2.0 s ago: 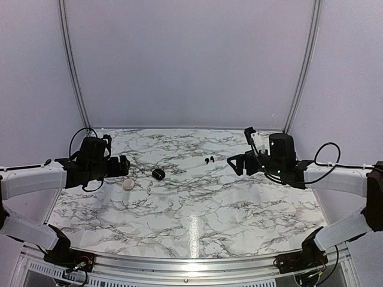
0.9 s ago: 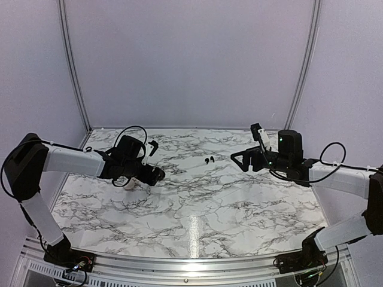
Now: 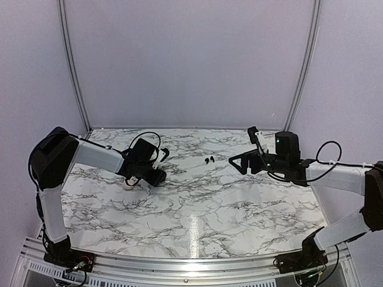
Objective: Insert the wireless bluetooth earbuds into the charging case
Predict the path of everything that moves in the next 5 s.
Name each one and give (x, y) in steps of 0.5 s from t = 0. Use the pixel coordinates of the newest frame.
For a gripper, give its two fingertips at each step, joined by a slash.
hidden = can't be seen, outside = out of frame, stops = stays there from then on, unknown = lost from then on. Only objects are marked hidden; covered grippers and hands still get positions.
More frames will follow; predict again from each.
black charging case: (159, 174) (165, 179) (189, 198) (200, 208) (205, 214) (208, 218) (205, 215) (203, 195) (202, 169) (200, 168) (199, 167)
robot's left gripper: (153, 172)/(163, 179) (159, 173)/(167, 180) (184, 190)/(189, 203) (199, 199)/(200, 216) (203, 205)/(202, 222) (205, 209)/(202, 226) (201, 203)/(200, 225) (178, 154)/(194, 179) (180, 159)/(196, 177) (180, 160)/(196, 174) (173, 152)/(189, 161)
robot's right gripper: (230, 160)/(244, 155) (227, 163)/(240, 159) (221, 182)/(228, 182) (216, 198)/(217, 199) (211, 210)/(211, 209) (207, 216)/(206, 216) (206, 216)/(205, 216) (210, 186)/(209, 185) (205, 169)/(205, 167) stops

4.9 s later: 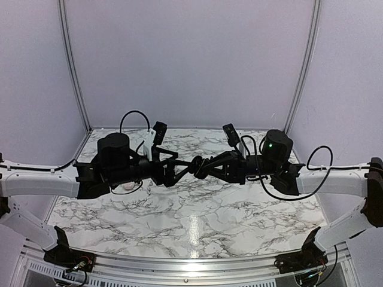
black charging case: (199, 167) (199, 165) (199, 163) (198, 158) (197, 155) (196, 154) (197, 155) (199, 158) (199, 178) (197, 193) (196, 197)
robot's left gripper: (176, 155)/(191, 165) (167, 156)/(179, 169) (187, 167)/(193, 180) (192, 160)/(196, 169) (193, 157)/(195, 162) (195, 160)/(197, 165) (195, 160)/(198, 165) (196, 163)/(198, 167) (195, 180)/(196, 185) (192, 193)/(193, 198) (191, 197)/(192, 202)
robot's right gripper: (204, 170)/(202, 167) (203, 170)/(202, 167) (204, 165)/(203, 162) (201, 162)/(199, 158) (201, 157)/(200, 154) (201, 156)/(200, 153) (201, 158)/(200, 154) (202, 160)/(201, 156) (205, 173)/(204, 164) (206, 190)/(204, 180) (202, 196)/(202, 190)

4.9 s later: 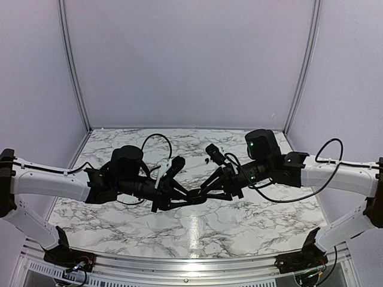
black charging case: (196, 197) (196, 196) (195, 179) (193, 163) (190, 163) (190, 166) (189, 169) (188, 173) (187, 177) (186, 181) (185, 185)
robot's left gripper: (191, 197)/(192, 202) (191, 197)/(192, 201) (177, 174)/(181, 188) (179, 166)/(182, 180) (185, 164)/(188, 176) (186, 165)/(187, 172) (187, 166)/(189, 172) (186, 169)/(187, 175) (184, 179)/(185, 184) (184, 180)/(185, 186) (181, 188)/(181, 195)
robot's right gripper: (202, 196)/(201, 189) (200, 199)/(200, 196) (198, 184)/(198, 179) (197, 166)/(197, 161) (193, 170)/(193, 165) (193, 173)/(193, 168) (193, 172)/(193, 167) (193, 178)/(192, 167) (189, 178)/(191, 162) (188, 180)/(190, 164) (190, 174)/(192, 161)

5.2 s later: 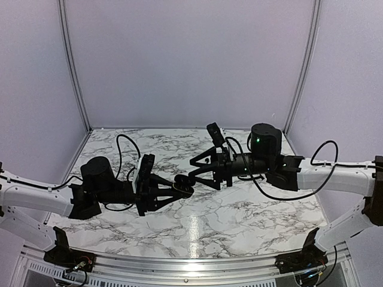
black charging case: (184, 186) (179, 191) (177, 191) (176, 191) (176, 191) (176, 191) (174, 192) (169, 193) (168, 194) stops
robot's left gripper: (181, 189)/(181, 196) (175, 192)/(176, 199) (174, 191)/(175, 197) (173, 192)/(174, 199) (173, 192)/(174, 198) (173, 191)/(173, 198) (171, 192)/(172, 199) (167, 194)/(167, 201) (165, 194)/(165, 201) stops
robot's right gripper: (190, 175)/(191, 162) (207, 138)/(213, 132) (210, 149)/(218, 146) (210, 157)/(217, 154) (211, 157)/(215, 155) (212, 158)/(215, 157) (210, 178)/(212, 177) (202, 214)/(203, 212) (208, 222)/(209, 219) (214, 229)/(216, 226) (216, 232)/(218, 226)

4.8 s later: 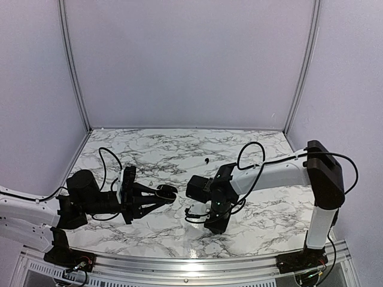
black charging case: (166, 194) (165, 194) (165, 194) (165, 193) (163, 189) (161, 183) (163, 180) (163, 181) (164, 183) (165, 185) (165, 186)
black earbud: hidden hidden hidden hidden hidden (205, 165) (184, 168) (168, 180) (160, 184) stops
robot's left gripper: (163, 194)/(164, 201) (162, 194)/(163, 201) (162, 194)/(163, 201) (162, 194)/(163, 201) (160, 189)/(161, 196) (158, 185)/(160, 191) (161, 181)/(163, 187) (162, 183)/(163, 189) (163, 185)/(163, 192) stops
robot's right gripper: (215, 233)/(217, 227) (216, 231)/(218, 226) (218, 232)/(220, 227) (217, 231)/(218, 227) (209, 217)/(210, 213) (208, 156)/(210, 153) (179, 166)/(181, 160) (163, 185)/(164, 179) (161, 183)/(162, 177) (163, 176)/(165, 171) (160, 179)/(161, 174)

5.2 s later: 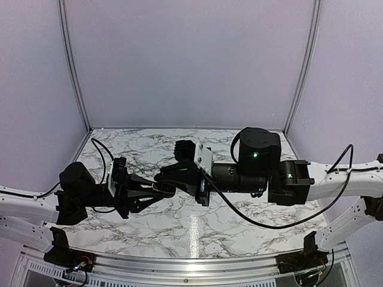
black charging case: (165, 187) (163, 187) (162, 185) (162, 182) (162, 180) (162, 178) (162, 176) stops
robot's left gripper: (163, 187)/(163, 195) (163, 187)/(162, 195) (162, 186)/(162, 194) (162, 183)/(162, 191) (162, 181)/(162, 188) (162, 179)/(162, 187) (161, 177)/(162, 184) stops
robot's right gripper: (160, 179)/(161, 173) (158, 183)/(159, 176) (156, 181)/(157, 175) (153, 177)/(155, 172) (153, 175)/(156, 169) (154, 173)/(156, 168) (155, 171)/(158, 166) (154, 171)/(157, 166) (153, 169)/(156, 165) (153, 169)/(156, 165) (153, 173)/(158, 165)

